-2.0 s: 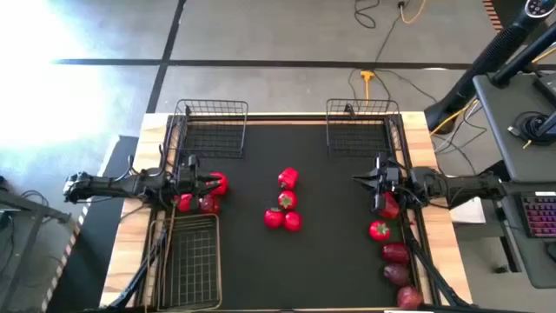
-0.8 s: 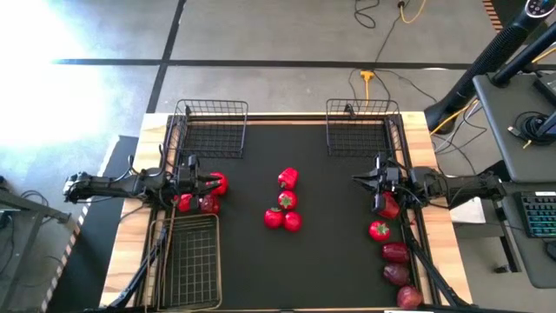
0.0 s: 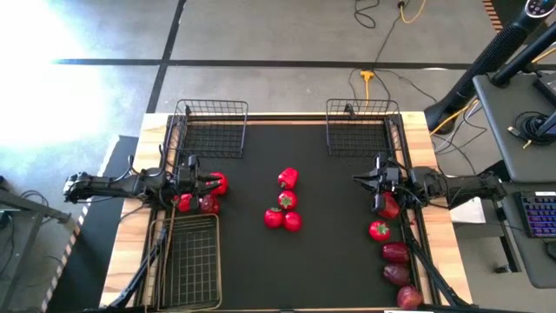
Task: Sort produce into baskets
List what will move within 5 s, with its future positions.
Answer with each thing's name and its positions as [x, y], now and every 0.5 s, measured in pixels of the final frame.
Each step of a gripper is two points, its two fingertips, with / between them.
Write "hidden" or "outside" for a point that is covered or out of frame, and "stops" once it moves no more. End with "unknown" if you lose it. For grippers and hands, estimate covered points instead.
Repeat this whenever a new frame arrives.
red and yellow apple: [387, 206] [387, 206] [387, 206] [387, 206] [387, 206] [387, 206] [387, 206] [387, 210] [387, 209] [372, 197] [354, 168]
right gripper: [351, 177]/[351, 179] [358, 172]/[358, 175] [352, 181]/[352, 184] [352, 188]/[352, 194] [364, 191]/[362, 206] [378, 194]/[374, 213] [387, 195]/[382, 217] [388, 199]/[383, 217] [387, 200]/[383, 217] [374, 188]/[369, 206] [359, 161]/[351, 176]

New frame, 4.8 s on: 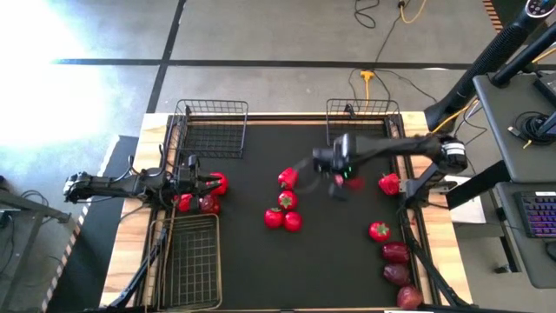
red and yellow apple: [352, 181] [358, 150] [363, 127] [365, 134] [365, 133] stops
right gripper: [355, 172]/[350, 190] [364, 145]/[352, 155] [372, 124]/[354, 130] [375, 131]/[354, 138] [379, 129]/[352, 138] [380, 125]/[354, 134] [381, 122]/[356, 130] [378, 139]/[361, 156] [382, 174]/[369, 195] [391, 217]/[379, 238] [397, 243]/[386, 265]

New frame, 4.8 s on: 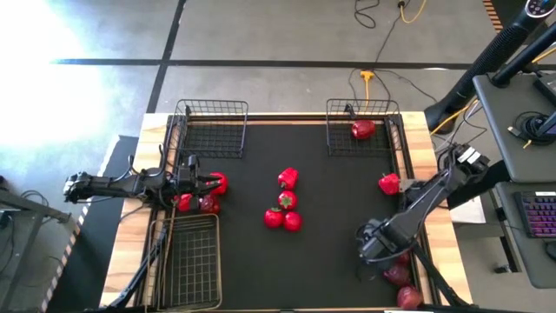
dark red apple: [395, 252] [396, 254] [396, 256] [389, 238] [371, 192] [354, 147] [366, 129] [370, 134] [367, 140] [362, 140] [360, 143]
right gripper: [396, 243]/[384, 264] [398, 244]/[389, 266] [399, 246]/[393, 266] [392, 229]/[385, 247] [377, 185]/[367, 201] [361, 141]/[349, 155] [375, 124]/[359, 135] [379, 131]/[362, 139] [377, 138]/[358, 145] [372, 137]/[352, 143] [375, 134]/[349, 141]

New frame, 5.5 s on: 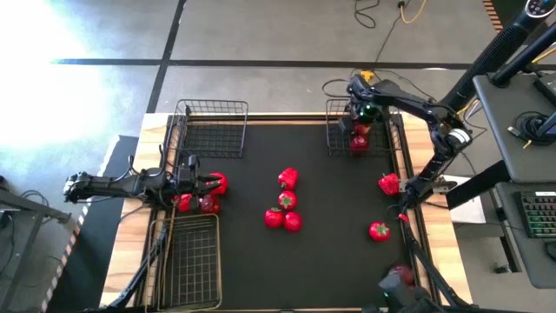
right gripper: [377, 123]/[352, 131] [376, 136]/[359, 151] [368, 190]/[364, 210] [405, 254]/[387, 267] [412, 270]/[391, 282] [411, 268]/[392, 283] [407, 266]/[394, 283] [404, 266]/[395, 282] [391, 251]/[383, 268] [369, 192]/[362, 208] [367, 142]/[356, 155]

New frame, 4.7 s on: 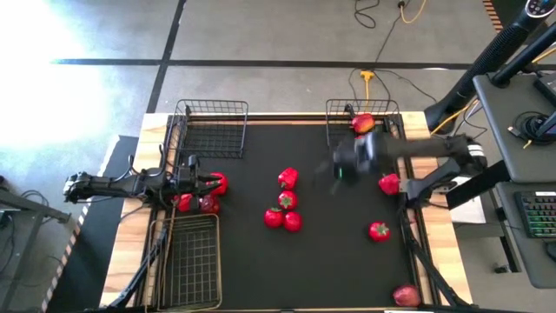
red and yellow apple: [363, 123] [363, 123] [359, 123] [354, 124] stops
dark purple fruit: hidden [369, 125] [370, 130] [369, 136] [366, 139] stops
right gripper: [359, 158]/[353, 175] [372, 132]/[358, 142] [379, 126]/[361, 134] [381, 128]/[362, 136] [383, 120]/[363, 129] [381, 170]/[367, 185] [381, 227]/[370, 246] [393, 263]/[378, 281] [407, 282]/[390, 298] [415, 287]/[397, 302] [412, 286]/[396, 302]

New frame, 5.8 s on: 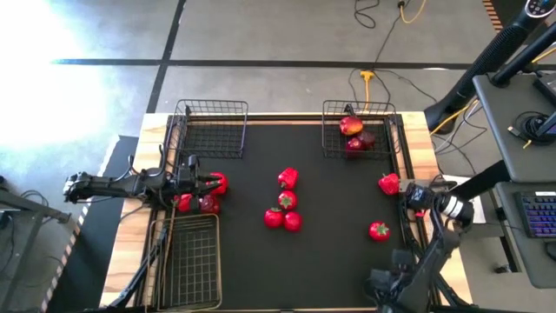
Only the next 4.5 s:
right gripper: [405, 283]/[392, 300] [378, 209]/[369, 226] [371, 143]/[359, 158] [377, 123]/[360, 135] [379, 123]/[361, 132] [380, 123]/[359, 133] [380, 123]/[356, 134] [375, 123]/[353, 135] [346, 153]/[337, 173] [314, 185]/[316, 207]

